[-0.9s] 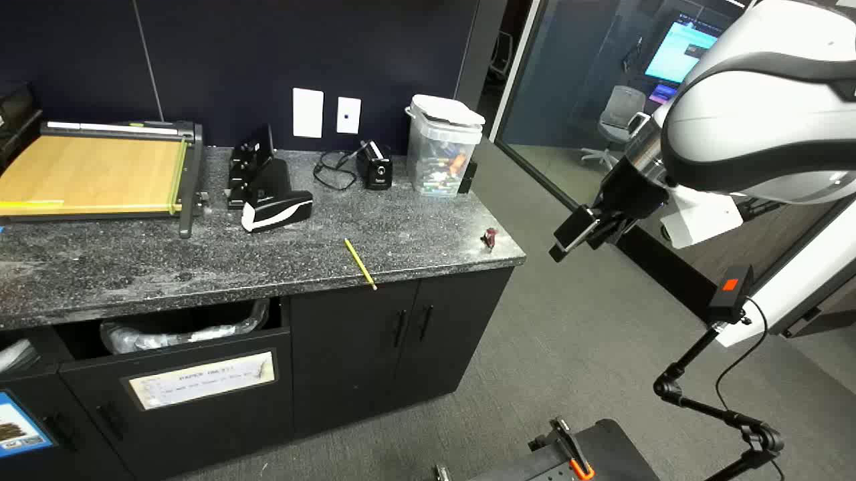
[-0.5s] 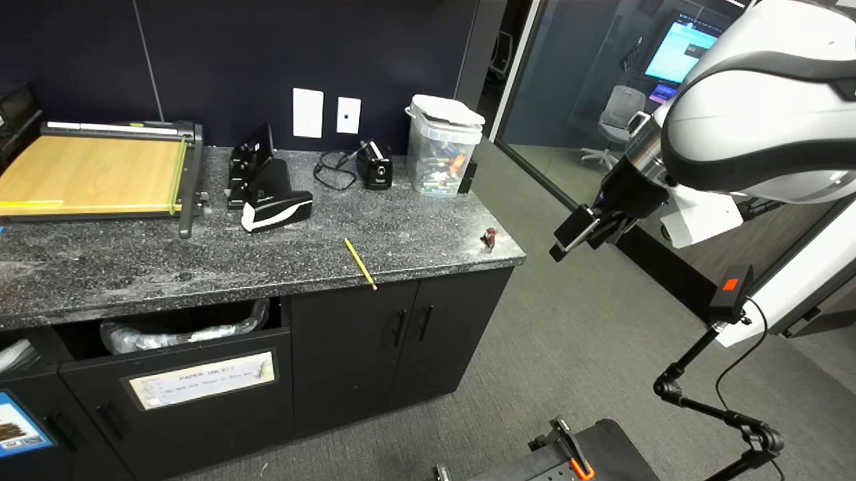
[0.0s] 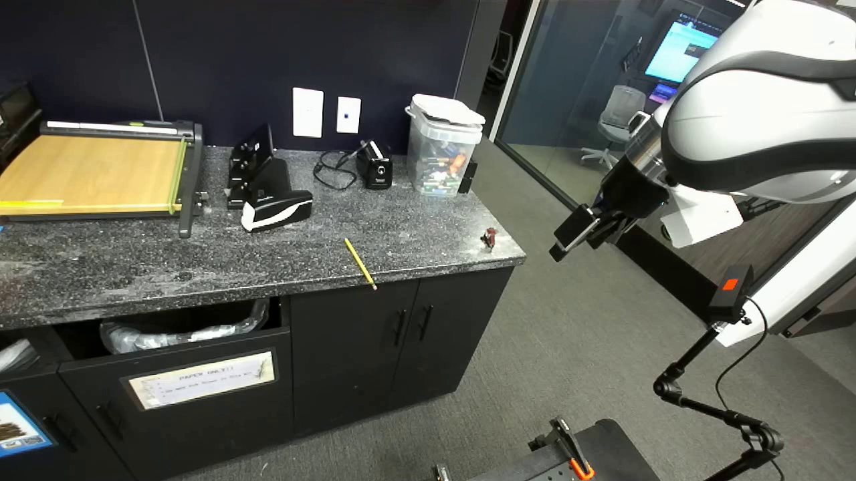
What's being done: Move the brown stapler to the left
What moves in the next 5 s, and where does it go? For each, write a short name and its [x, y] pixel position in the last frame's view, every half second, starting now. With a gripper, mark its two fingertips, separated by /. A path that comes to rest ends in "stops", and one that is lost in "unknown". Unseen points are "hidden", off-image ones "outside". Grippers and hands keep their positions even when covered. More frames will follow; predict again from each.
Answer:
small brown stapler: [490, 238] [490, 238] [490, 238] [490, 238] [490, 238] [490, 238] [490, 238] [486, 234] [481, 229] [475, 225] [458, 231]
gripper: [591, 243]/[557, 255] [586, 231]/[552, 239] [571, 183]/[538, 176] [559, 194]/[528, 183] [538, 213]/[509, 203] [521, 227]/[492, 219] [513, 238]/[485, 231] [506, 244]/[486, 239] [496, 240]/[491, 239] [478, 230]/[474, 230] [447, 239]/[442, 240]

